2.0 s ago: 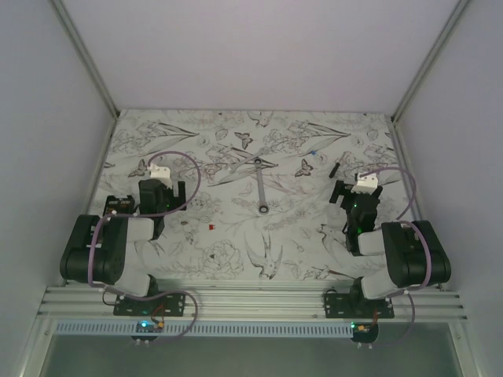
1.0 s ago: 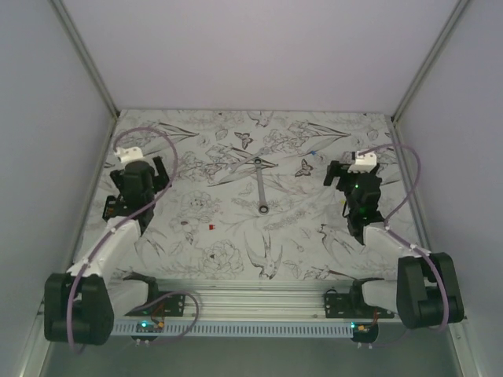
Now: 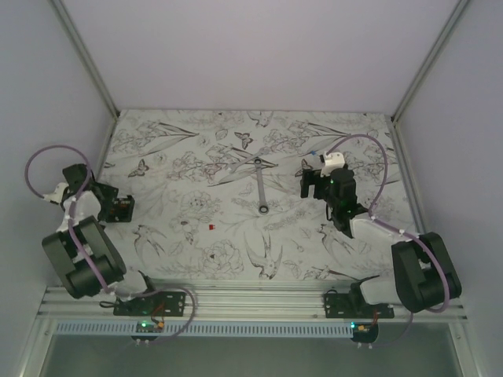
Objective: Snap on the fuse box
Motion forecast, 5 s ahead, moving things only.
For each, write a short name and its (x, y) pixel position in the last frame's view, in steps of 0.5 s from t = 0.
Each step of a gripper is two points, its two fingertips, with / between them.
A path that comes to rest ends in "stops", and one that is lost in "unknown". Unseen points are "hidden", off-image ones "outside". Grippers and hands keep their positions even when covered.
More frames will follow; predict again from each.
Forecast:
black fuse box: (119, 208) (120, 207) (142, 197) (168, 189) (209, 195) (234, 203) stops
robot's left gripper: (104, 226)/(114, 200) (109, 220)/(120, 196) (118, 210)/(134, 190) (156, 195)/(178, 184) (199, 196)/(223, 193) (223, 201)/(248, 203) (222, 202)/(248, 204) (201, 220)/(225, 219) (194, 219)/(215, 218) (191, 228)/(212, 225) (187, 236)/(207, 233)
robot's right gripper: (301, 181)/(326, 177) (299, 181)/(323, 177) (299, 181)/(323, 177) (298, 182)/(322, 177) (296, 183)/(320, 178) (295, 184)/(319, 179) stops

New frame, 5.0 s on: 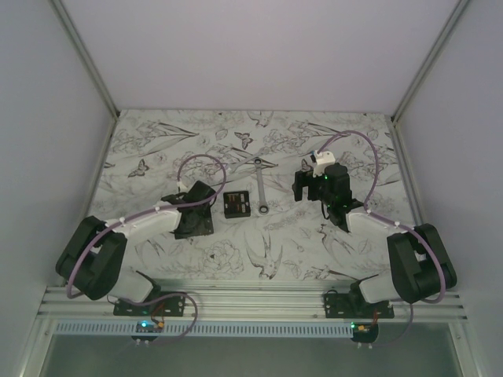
small red fuse: hidden (204, 232) (204, 232) (204, 231) (206, 232) (215, 219) (228, 203) (238, 199) (243, 198) stops
robot's left gripper: (187, 236)/(206, 233) (198, 231)/(211, 230) (200, 231)/(211, 230) (202, 230)/(209, 230) (205, 231)/(210, 230) (211, 219)/(217, 218) (226, 200)/(231, 198) (237, 195)/(241, 192) (239, 194)/(243, 191) stops
robot's right gripper: (293, 186)/(316, 180) (293, 186)/(316, 180) (293, 186)/(316, 180) (293, 187)/(316, 181) (292, 187)/(316, 181) (273, 195)/(294, 185) (248, 203)/(256, 194) (240, 202)/(244, 197) (241, 200)/(243, 198) stops

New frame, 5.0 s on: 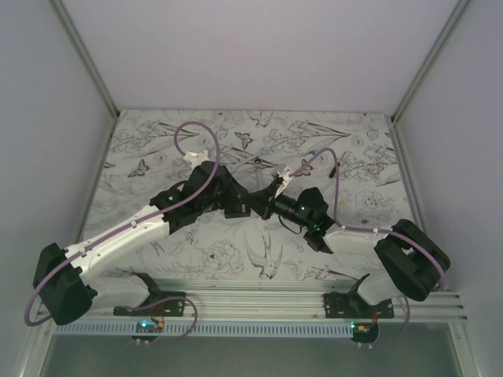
black fuse box: (237, 204) (237, 204) (237, 204) (237, 204) (237, 204) (237, 204) (237, 204) (237, 204) (237, 204) (234, 209) (229, 217)
small red fuse: (244, 199) (246, 198) (250, 201) (253, 207) (256, 210) (257, 211) hidden hidden hidden hidden hidden
robot's left gripper: (239, 194)/(246, 190) (230, 191)/(249, 187) (234, 189)/(246, 201) (250, 204)/(253, 212) (254, 206)/(256, 211) (256, 209)/(256, 210) (251, 203)/(252, 204) (222, 193)/(223, 194) (216, 200)/(217, 200) (216, 204)/(218, 204) (220, 208)/(221, 208)
robot's right gripper: (242, 197)/(242, 197) (246, 199)/(246, 199) (257, 202)/(257, 202) (258, 210)/(258, 210) (258, 213)/(258, 213) (258, 213)/(258, 213) (256, 209)/(257, 204) (251, 190)/(254, 188) (237, 182)/(242, 180) (235, 196)/(238, 195) (234, 208)/(236, 207)

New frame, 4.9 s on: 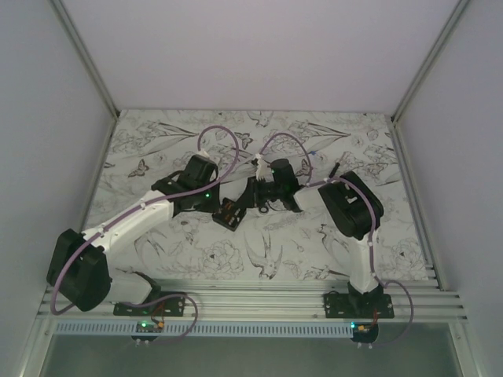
black fuse box: (229, 214) (226, 225) stops
robot's left gripper: (219, 208)/(220, 208) (222, 213)/(224, 214) (229, 213)/(230, 213) stops
robot's right gripper: (235, 205)/(237, 205) (231, 214)/(233, 213) (259, 200)/(269, 195) (285, 196)/(308, 191) stops

